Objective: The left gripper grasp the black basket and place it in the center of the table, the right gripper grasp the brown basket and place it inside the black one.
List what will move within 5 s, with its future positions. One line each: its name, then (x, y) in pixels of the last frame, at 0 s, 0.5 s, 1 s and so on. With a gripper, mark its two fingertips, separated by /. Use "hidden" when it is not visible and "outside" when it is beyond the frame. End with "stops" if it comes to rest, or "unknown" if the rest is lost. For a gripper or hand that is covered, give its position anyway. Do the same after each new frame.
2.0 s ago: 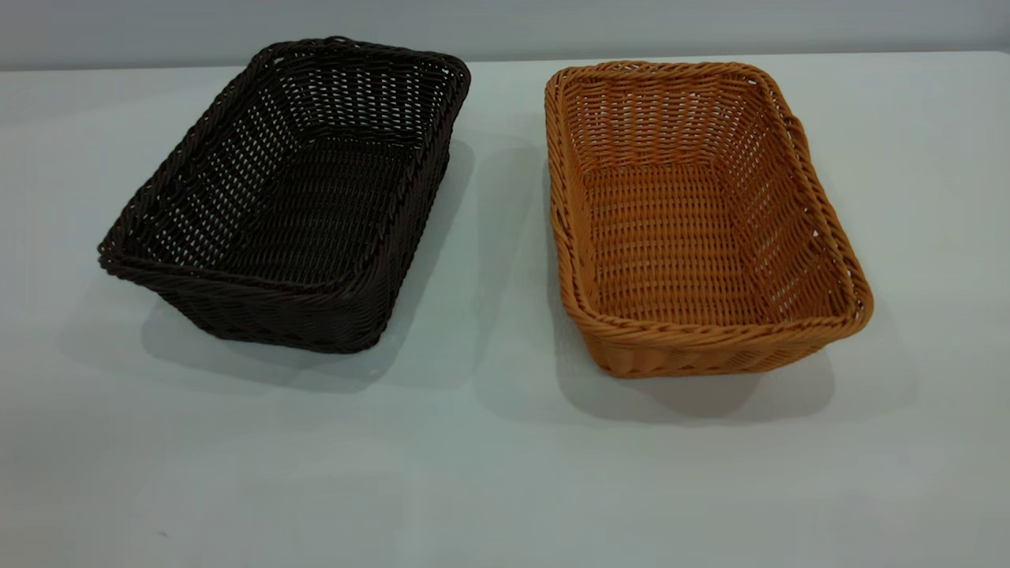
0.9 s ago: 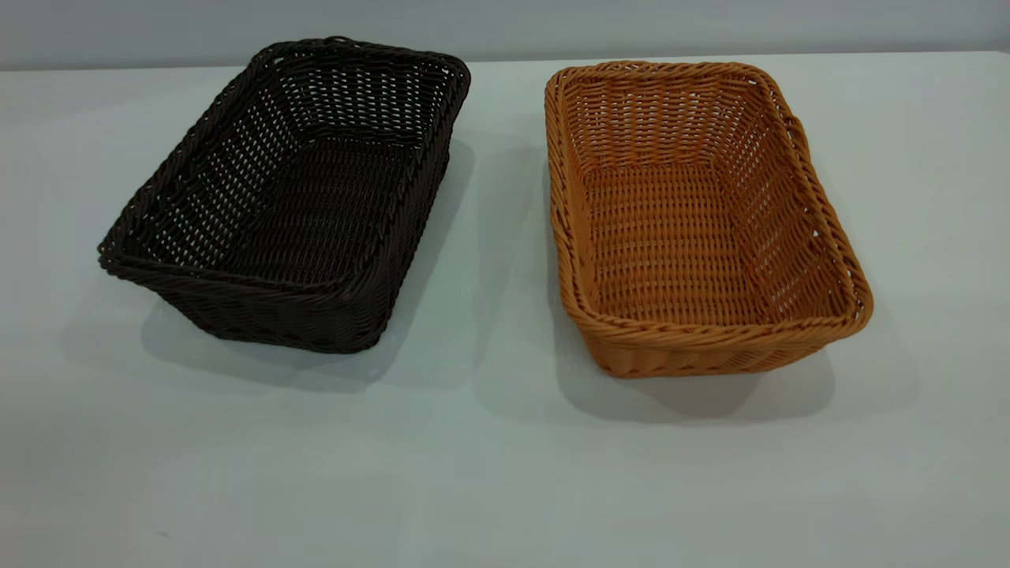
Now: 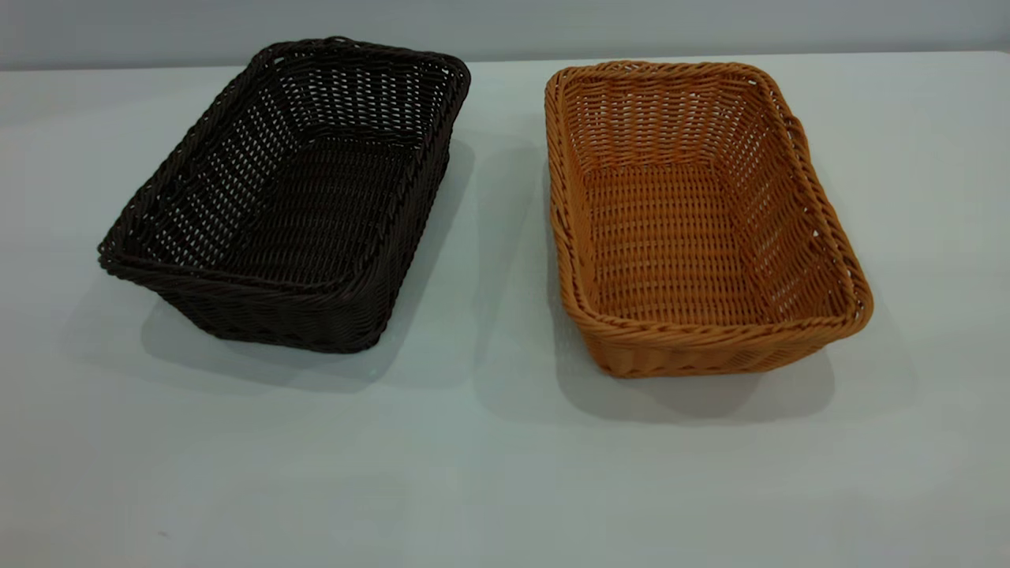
black wicker basket: (292, 197) (292, 197) (292, 197) (292, 197) (302, 198) (322, 187) (318, 164) (311, 151) (303, 153) (341, 187) (490, 249)
brown wicker basket: (696, 218) (696, 218) (696, 218) (696, 218) (696, 218) (696, 218) (696, 218) (688, 198) (676, 147) (727, 16) (741, 19)
robot's left gripper: outside outside (5, 48)/(76, 49) (157, 104)/(214, 112) (246, 151)/(282, 157) (269, 132)/(276, 134) (264, 83)/(272, 85) (264, 82)/(272, 84) (253, 78)/(260, 81) (356, 96)/(360, 103) (529, 156)/(530, 165)
robot's right gripper: outside outside outside outside (975, 189)/outside (811, 277)/(892, 337) (695, 312)/(755, 374) (719, 344)/(747, 373) (801, 228)/(807, 234) (857, 54)/(861, 61) (871, 37)/(875, 43)

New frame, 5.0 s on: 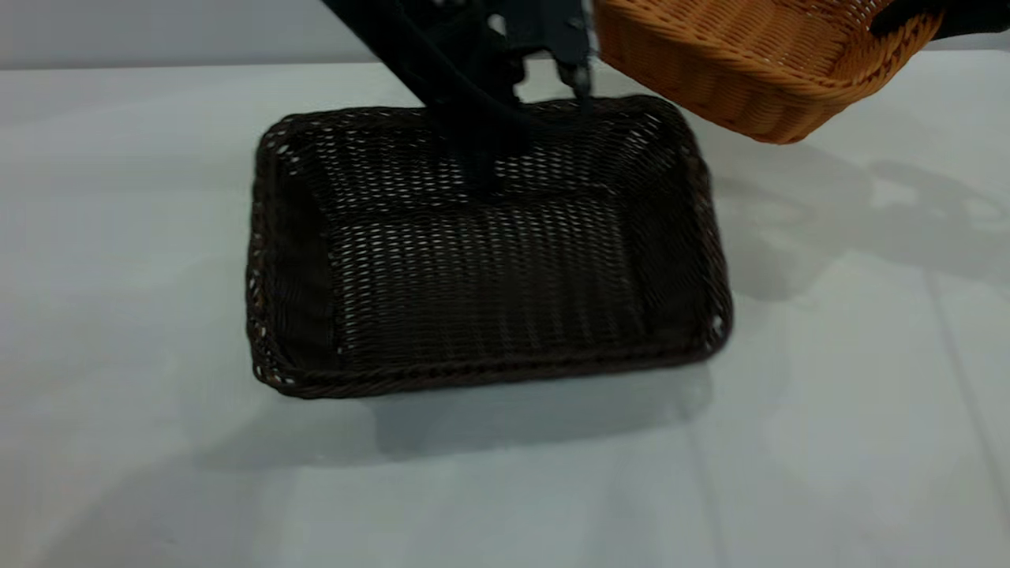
black wicker basket: (488, 248) (510, 266) (503, 297) (503, 297) (503, 297) (503, 297) (503, 297) (497, 300) (495, 302) (504, 305) (522, 309)
brown wicker basket: (742, 19) (738, 19) (734, 21) (708, 27) (608, 50) (514, 163) (519, 192) (486, 215) (490, 238) (512, 253) (530, 257)
robot's left gripper: (519, 154)/(520, 163) (561, 166)/(561, 178) (554, 135)/(559, 190) (325, 10)/(356, 47) outside outside outside stops
robot's right gripper: (870, 37)/(875, 44) (869, 37)/(874, 44) (869, 37)/(874, 44) (883, 30)/(888, 36) (804, 43)/(811, 49) (726, 139)/(735, 144) (727, 177)/(736, 181) (685, 222)/(694, 227) (701, 264)/(710, 267) (724, 260)/(740, 263) (702, 172)/(758, 178)

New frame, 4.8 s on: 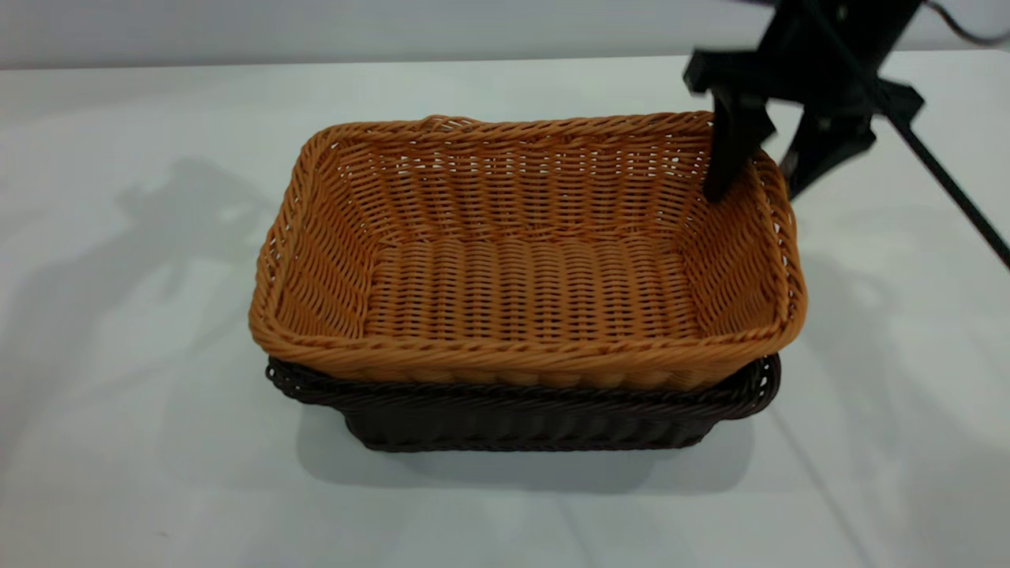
robot's right gripper: (709, 203)/(755, 208) outside outside stops

